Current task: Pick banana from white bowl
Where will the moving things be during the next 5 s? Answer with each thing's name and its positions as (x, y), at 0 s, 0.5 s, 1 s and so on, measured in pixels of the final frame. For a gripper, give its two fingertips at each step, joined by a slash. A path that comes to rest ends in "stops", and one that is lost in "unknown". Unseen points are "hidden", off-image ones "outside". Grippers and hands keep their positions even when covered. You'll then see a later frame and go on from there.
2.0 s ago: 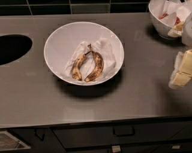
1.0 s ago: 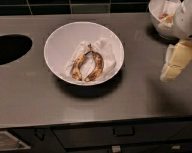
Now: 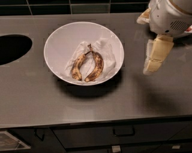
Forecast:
robot gripper: (138, 22)/(145, 73) (127, 19)/(139, 69) (112, 22)/(130, 65) (99, 25)/(121, 63) (93, 25)/(117, 62) (88, 25)/(113, 61) (83, 25)/(107, 59) (78, 30)/(99, 58) (76, 37)/(93, 57) (76, 40)/(94, 59) (74, 41)/(93, 61)

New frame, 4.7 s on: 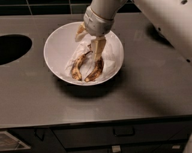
robot gripper: (76, 41)/(95, 61) (73, 41)/(92, 61) (72, 42)/(90, 60) (72, 43)/(88, 59) (74, 45)/(87, 59) (74, 46)/(87, 59) (73, 47)/(85, 60) (71, 49)/(84, 61) (71, 53)/(84, 65) (71, 56)/(84, 67) (73, 59)/(82, 66)

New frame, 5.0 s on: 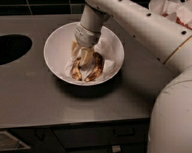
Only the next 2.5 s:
smaller brown-spotted banana: (78, 66) (77, 66) (76, 66) (75, 63) (72, 60) (72, 58)
robot gripper: (73, 59)/(82, 66) (75, 59)/(81, 65) (75, 59)/(80, 64) (73, 55)/(79, 61) (71, 48)/(76, 54) (69, 43)/(75, 49)

